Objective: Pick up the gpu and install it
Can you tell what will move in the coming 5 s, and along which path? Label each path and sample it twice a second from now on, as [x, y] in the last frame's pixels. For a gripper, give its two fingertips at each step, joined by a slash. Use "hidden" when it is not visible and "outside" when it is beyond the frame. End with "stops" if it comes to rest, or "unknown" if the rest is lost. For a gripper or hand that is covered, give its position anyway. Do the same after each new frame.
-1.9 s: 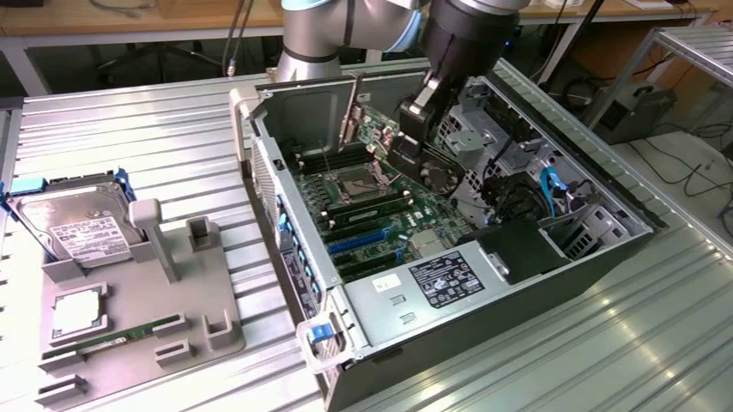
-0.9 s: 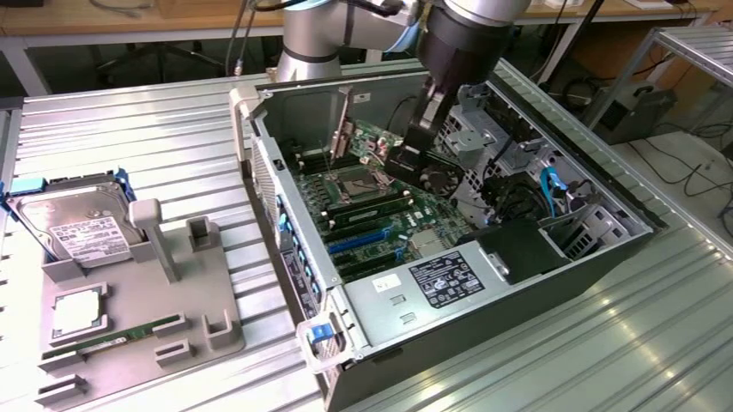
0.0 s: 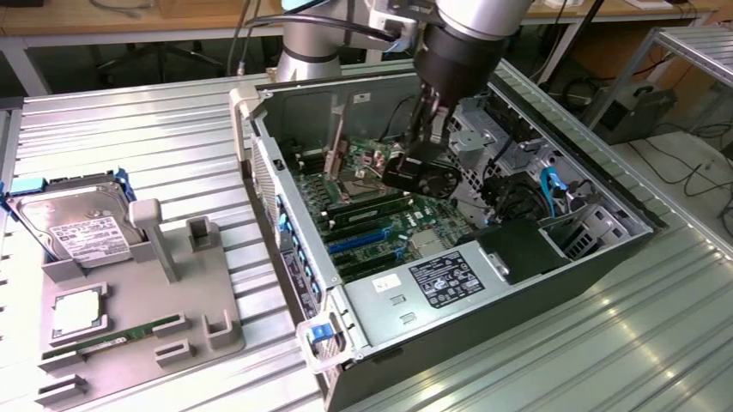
graphics card with black fan: [396, 167] [394, 172] [393, 177] [391, 181] [390, 186] [387, 189] [384, 191] [380, 195] [375, 200] [370, 204] [365, 208]
black two-finger gripper: [417, 168]/[420, 161] [423, 170]/[424, 163] [427, 173]/[427, 166] [429, 176]/[428, 169] [429, 179]/[426, 172] [426, 182]/[424, 175] [423, 185]/[420, 178] [417, 190]/[415, 183] [410, 195]/[408, 188] [403, 200]/[400, 194] [396, 205]/[394, 198]

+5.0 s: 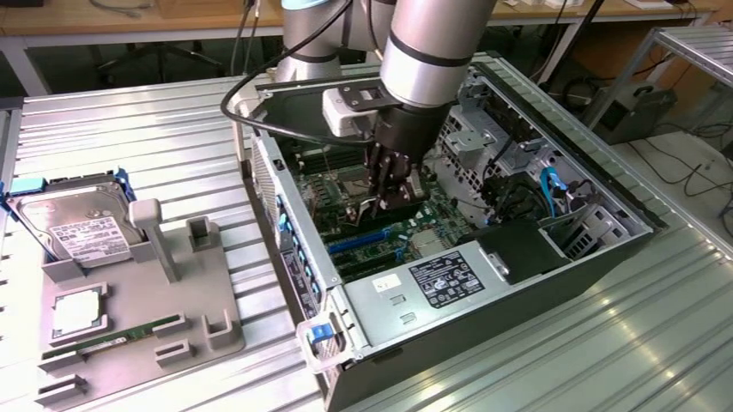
graphics card with black fan: [365, 208] [363, 212] [362, 216] [361, 219] [361, 224] [361, 227] stops
black two-finger gripper: [396, 205]/[394, 198] [392, 210]/[390, 203] [389, 213]/[387, 206] [387, 216]/[385, 209] [387, 220]/[385, 214] [387, 224]/[385, 217] [387, 225]/[385, 219] [387, 227]/[385, 220] [387, 227]/[385, 220] [387, 228]/[384, 219] [388, 225]/[383, 213]

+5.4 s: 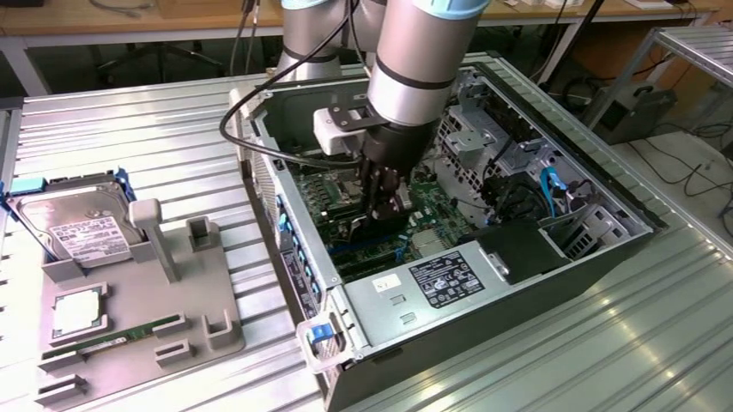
black two-finger gripper: [388, 222]/[381, 207] [386, 217]/[380, 205] [383, 213]/[379, 203] [380, 208]/[377, 201] [378, 206]/[376, 201] [377, 207]/[375, 202] [376, 208]/[373, 203] stops

